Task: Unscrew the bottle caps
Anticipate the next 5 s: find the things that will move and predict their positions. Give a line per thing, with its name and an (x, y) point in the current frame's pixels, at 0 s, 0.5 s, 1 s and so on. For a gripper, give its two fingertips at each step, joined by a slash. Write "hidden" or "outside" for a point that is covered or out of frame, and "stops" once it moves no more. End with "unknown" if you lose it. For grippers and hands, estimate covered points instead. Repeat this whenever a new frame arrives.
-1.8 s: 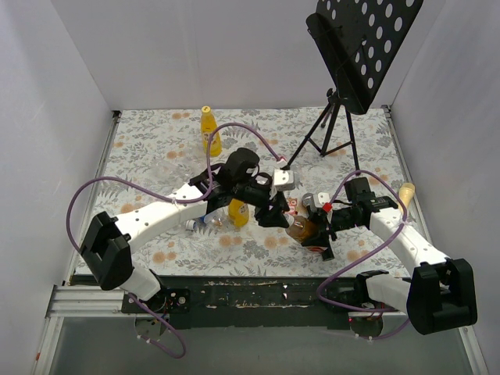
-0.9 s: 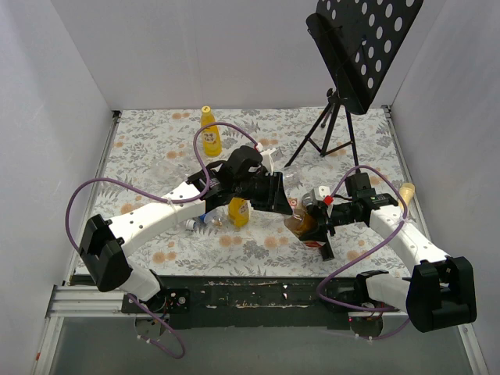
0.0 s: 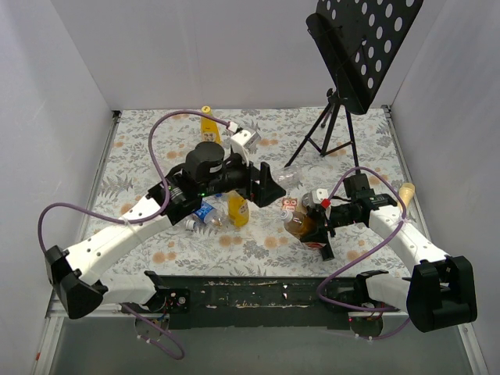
robot's left gripper: (265, 176)/(286, 191) (263, 182)/(275, 212) (270, 185)/(275, 218) (275, 188)/(278, 221) (284, 198)/(284, 225) (285, 214)/(285, 223) (284, 215)/(287, 220) (281, 211)/(288, 211) (281, 211)/(289, 210) (279, 199)/(293, 196) (269, 189)/(287, 208)

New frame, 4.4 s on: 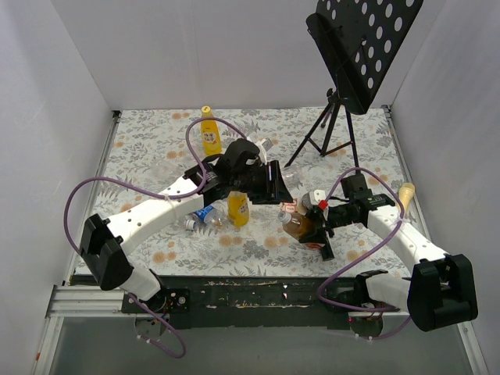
robot's left gripper: (280, 202)/(292, 199) (271, 189)/(293, 199) (279, 201)/(278, 233) (284, 208)/(283, 229) (286, 214)/(286, 223) (283, 211)/(289, 214) (281, 210)/(289, 208) (280, 201)/(295, 196) (268, 188)/(289, 202) (279, 206)/(279, 235) (285, 207)/(285, 226)

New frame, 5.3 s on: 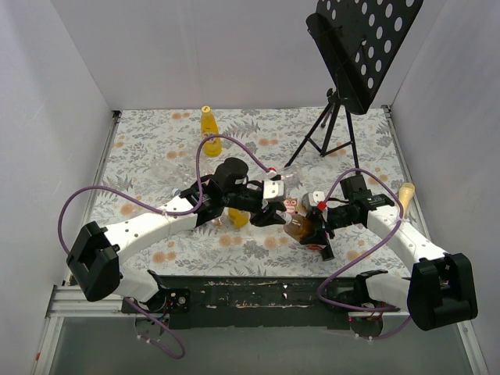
robot's left gripper: (286, 211)/(286, 222) (287, 213)/(289, 220) (285, 211)/(292, 215) (282, 191)/(299, 200) (281, 199)/(284, 228) (284, 209)/(285, 228) (287, 214)/(288, 222) (283, 211)/(290, 213) (280, 199)/(296, 201) (268, 191)/(283, 214) (281, 205)/(281, 234)

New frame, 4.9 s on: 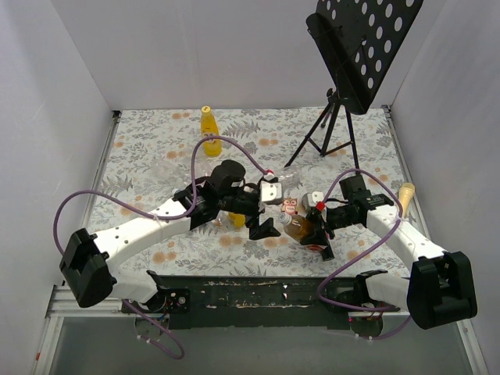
robot's left gripper: (280, 204)/(281, 234) (286, 208)/(286, 228) (287, 214)/(288, 221) (285, 203)/(292, 203) (247, 148)/(254, 149) (148, 125)/(154, 121) (151, 142)/(156, 139) (146, 143)/(162, 133) (154, 126)/(174, 114) (226, 148)/(245, 154) (281, 189)/(301, 198)

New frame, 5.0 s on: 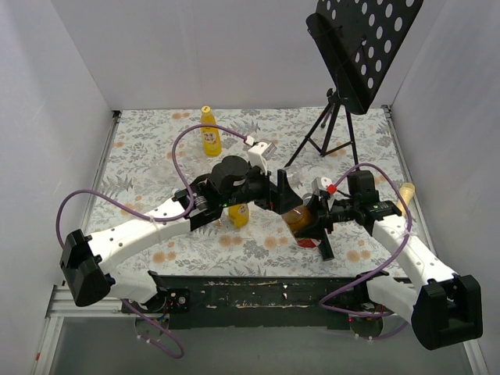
robot's left gripper: (281, 191)/(302, 199) (284, 193)/(300, 197) (287, 194)/(297, 197) (289, 196)/(298, 198) (291, 198)/(297, 200) (286, 199)/(293, 201) (288, 199)/(295, 201) (288, 193)/(298, 195) (287, 198)/(297, 200) stops

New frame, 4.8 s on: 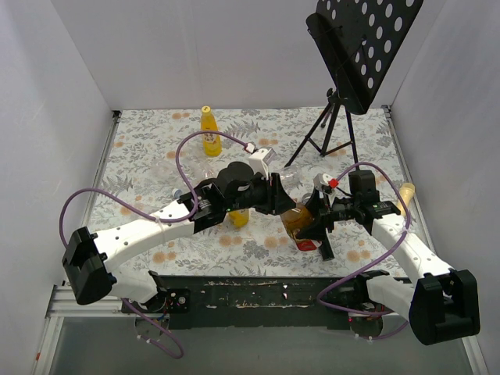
amber tea bottle with red label: (299, 223) (291, 218) (275, 171) (218, 146) (160, 121) (128, 120) (138, 137) (144, 137) stops
robot's left gripper: (287, 202)/(295, 204) (278, 195)/(286, 198) (259, 149)/(270, 153) (206, 88)/(217, 88) (142, 73)/(153, 70) (109, 113)/(117, 108) (122, 125)/(130, 121) (126, 124)/(143, 118) (118, 121)/(144, 111) (153, 120)/(178, 114) (227, 166)/(247, 176)
robot's right gripper: (295, 235)/(293, 218) (300, 236)/(297, 213) (304, 237)/(302, 212) (304, 237)/(302, 213) stops

